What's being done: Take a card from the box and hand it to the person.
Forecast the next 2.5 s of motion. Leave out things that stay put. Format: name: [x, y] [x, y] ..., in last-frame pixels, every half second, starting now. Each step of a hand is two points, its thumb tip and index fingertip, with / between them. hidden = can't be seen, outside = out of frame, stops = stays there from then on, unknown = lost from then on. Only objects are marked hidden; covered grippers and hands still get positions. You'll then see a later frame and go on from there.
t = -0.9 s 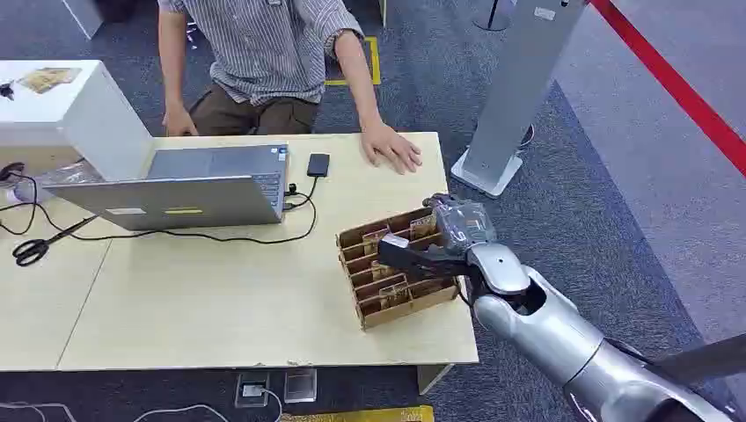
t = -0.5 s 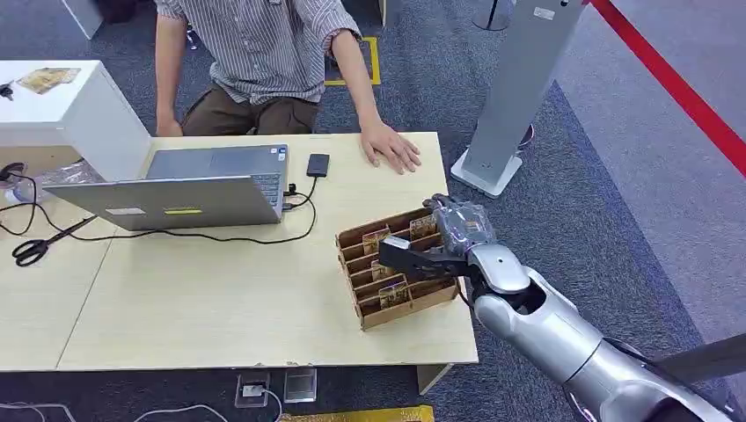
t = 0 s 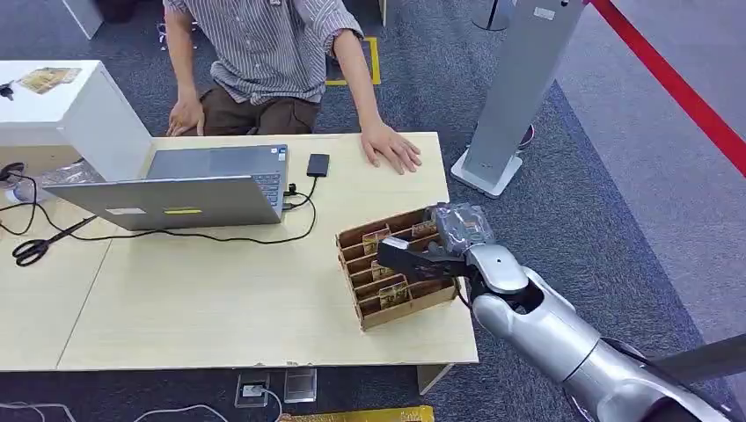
gold printed card: [424, 231] [422, 235] [420, 235] [417, 223] hidden [409, 160]
robot hand: [428, 241]/[427, 222] [426, 241]/[427, 226] [425, 237]/[426, 227] [424, 216]/[422, 206] [428, 171]/[423, 161] [424, 162]/[422, 152]
human hand on the left: [200, 133]/[177, 136] [191, 139]/[174, 146] [184, 143]/[172, 153] [186, 139]/[173, 150] [182, 132]/[166, 140] [174, 121]/[157, 129]
human hand on the right: [377, 164]/[402, 173] [377, 164]/[402, 173] [377, 164]/[402, 173] [377, 165]/[402, 172] [388, 159]/[407, 166] [430, 126]/[427, 146]

